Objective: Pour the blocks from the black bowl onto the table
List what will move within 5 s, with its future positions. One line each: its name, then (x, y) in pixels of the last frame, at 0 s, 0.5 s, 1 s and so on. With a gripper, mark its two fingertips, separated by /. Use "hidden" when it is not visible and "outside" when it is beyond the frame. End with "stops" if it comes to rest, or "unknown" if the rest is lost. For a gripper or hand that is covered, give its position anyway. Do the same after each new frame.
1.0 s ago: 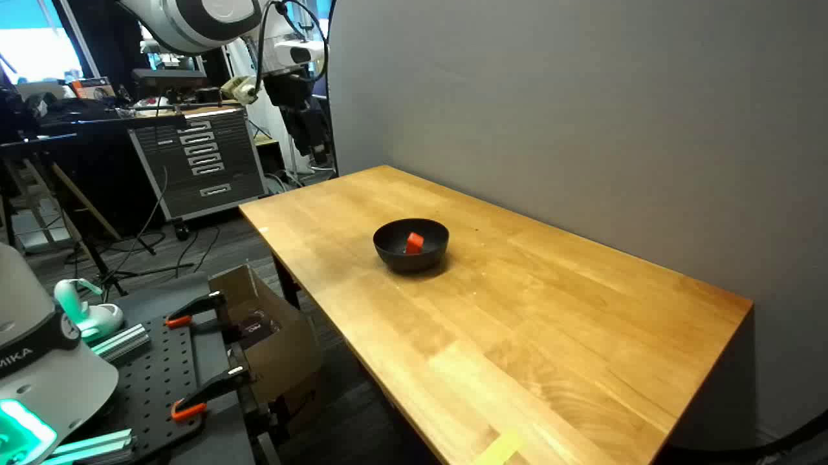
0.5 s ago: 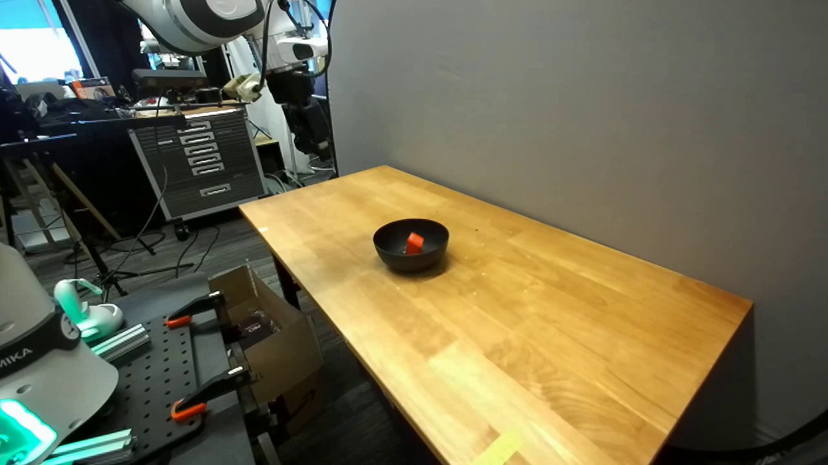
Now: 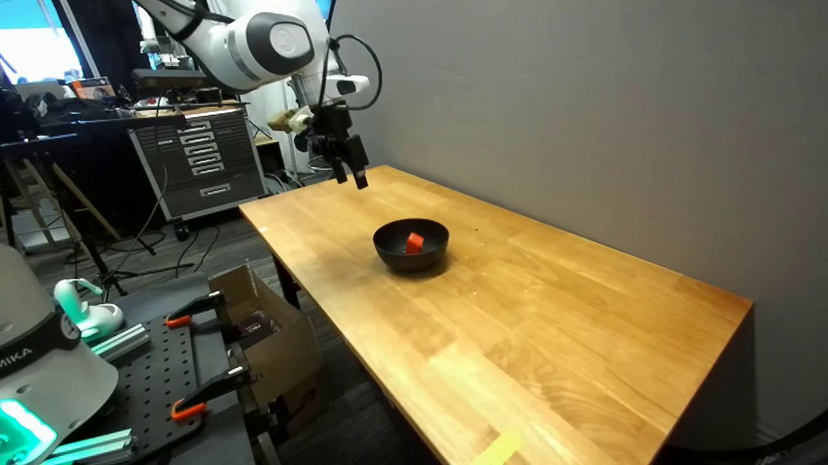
black bowl: (411, 245) (411, 245) (411, 245) (409, 246) (408, 248) (419, 250) (430, 234) (410, 223) (386, 234) (385, 204) (376, 195)
red block: (414, 244) (414, 244) (414, 244) (411, 245) (410, 247) (421, 252) (430, 229) hidden (378, 227) (388, 201) (387, 206)
gripper: (363, 186)/(343, 182) (391, 221)/(372, 210) (391, 236)/(373, 222) (391, 250)/(381, 241) (393, 244)/(390, 242) (403, 247)/(401, 246) (415, 243)/(413, 244) (397, 241)/(395, 244) (367, 238)/(364, 239) (363, 202)/(361, 201) (357, 183)/(354, 181)

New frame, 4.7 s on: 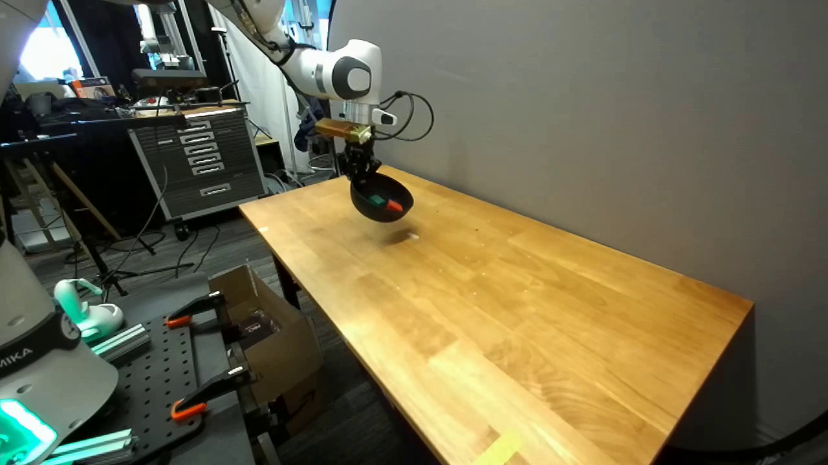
black bowl: (382, 198) (371, 193) (358, 186) (338, 165) (330, 135) (332, 143) (355, 173) (394, 205) (424, 227) (439, 235) (441, 235)
red block: (393, 207) (381, 206) (367, 203) (354, 194) (362, 213) (362, 220) stops
green block: (378, 201) (369, 199) (358, 194) (342, 178) (356, 188) (368, 204) stops
gripper: (359, 191)/(356, 191) (359, 177)/(356, 176) (338, 174)/(336, 172) (322, 146)/(320, 143) (318, 107)/(316, 103) (322, 116)/(321, 113) (336, 150)/(333, 147) (369, 181)/(365, 179) (398, 239)/(394, 238) (409, 231)/(405, 230) (422, 226)/(404, 222)

